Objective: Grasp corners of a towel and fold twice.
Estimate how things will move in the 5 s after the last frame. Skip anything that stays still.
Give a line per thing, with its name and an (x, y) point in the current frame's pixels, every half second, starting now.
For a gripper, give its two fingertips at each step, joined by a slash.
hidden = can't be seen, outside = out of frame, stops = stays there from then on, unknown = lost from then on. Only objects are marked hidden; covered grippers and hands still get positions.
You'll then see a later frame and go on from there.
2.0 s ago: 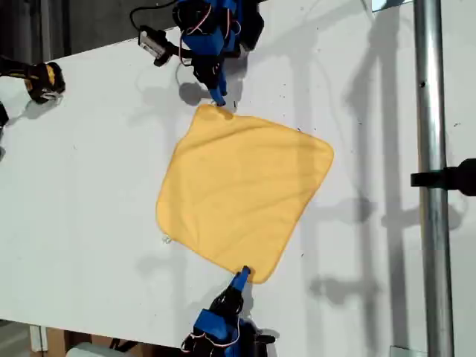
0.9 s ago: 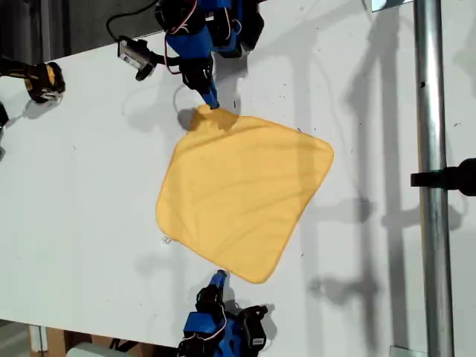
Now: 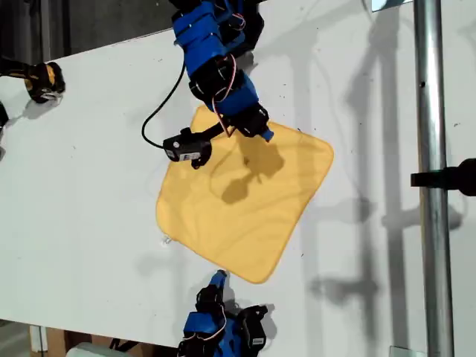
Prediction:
yellow towel: (239, 188) (239, 188) (239, 188) (239, 188) (239, 188) (239, 188) (233, 190) (224, 190) stops
robot's left gripper: (227, 274)/(227, 274) (227, 274)/(227, 274) (227, 274)/(227, 274) (227, 274)/(227, 274) (227, 274)/(227, 274) (227, 274)/(227, 274) (227, 273)/(226, 273) (224, 272)/(224, 271) (221, 288)/(221, 288) (234, 305)/(234, 305) (236, 291)/(227, 274)
robot's right gripper: (270, 136)/(270, 136) (296, 140)/(287, 151) (299, 143)/(284, 164) (307, 145)/(293, 165) (311, 143)/(297, 161) (308, 147)/(299, 157) (299, 142)/(299, 142) (272, 131)/(272, 132) (268, 134)/(268, 134) (269, 135)/(269, 135) (272, 139)/(272, 139)

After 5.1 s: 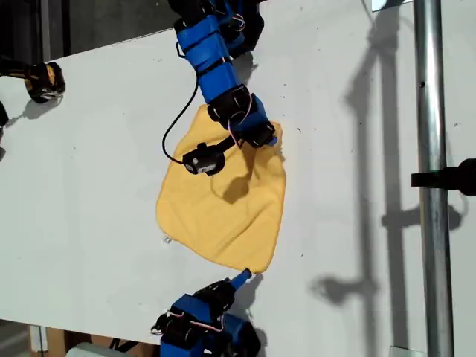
yellow towel: (222, 188) (222, 188) (222, 188) (222, 188) (222, 185) (223, 182) (205, 175) (196, 170) (192, 167) (193, 168) (192, 172)
robot's left gripper: (233, 287)/(225, 269) (242, 278)/(233, 262) (253, 279)/(245, 264) (251, 277)/(246, 268) (251, 277)/(251, 276) (237, 268)/(237, 267) (188, 254)/(188, 254) (144, 231)/(143, 231) (153, 233)/(152, 232) (188, 237)/(187, 237) (186, 241)/(186, 241)
robot's right gripper: (272, 139)/(272, 139) (269, 140)/(269, 140) (269, 140)/(269, 140) (270, 139)/(270, 139) (278, 140)/(278, 140) (267, 142)/(266, 142) (201, 111)/(201, 111) (160, 103)/(160, 103) (165, 101)/(164, 101) (205, 104)/(205, 104) (215, 113)/(215, 113)

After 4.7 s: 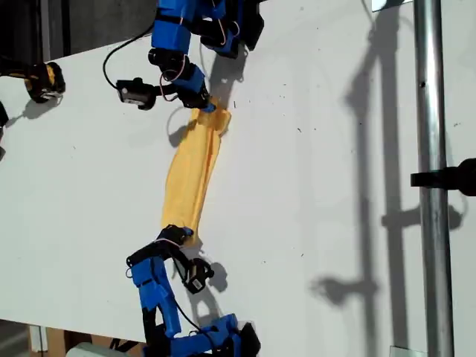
yellow towel: (193, 170) (192, 172) (193, 173) (193, 171) (193, 171) (193, 171) (190, 179) (196, 167) (206, 148) (204, 154) (201, 161)
robot's left gripper: (191, 239)/(190, 238) (186, 244)/(184, 242) (181, 253)/(168, 245) (203, 258)/(192, 251) (241, 270)/(240, 269) (239, 276)/(239, 276) stops
robot's right gripper: (211, 107)/(211, 107) (215, 113)/(212, 114) (210, 89)/(196, 93) (218, 80)/(213, 80) (221, 84)/(203, 85) (218, 98)/(195, 95) (207, 116)/(189, 114) (203, 104)/(202, 104) (216, 93)/(215, 93) (186, 155)/(186, 156) (185, 180)/(185, 180)

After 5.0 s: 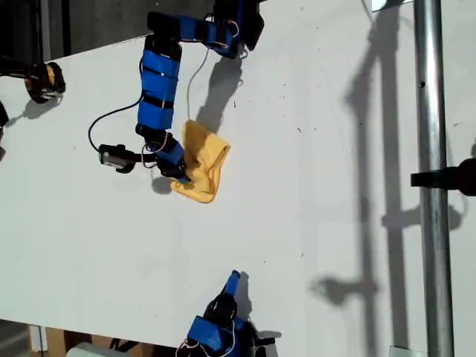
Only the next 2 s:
yellow towel: (201, 161) (199, 164) (198, 170) stops
robot's left gripper: (241, 276)/(241, 276) (240, 275)/(239, 275) (240, 272)/(239, 272) (241, 266)/(240, 266) (241, 276)/(240, 276)
robot's right gripper: (185, 180)/(185, 180) (171, 185)/(156, 186) (170, 133)/(157, 133) (223, 95)/(217, 95) (231, 93)/(224, 93)

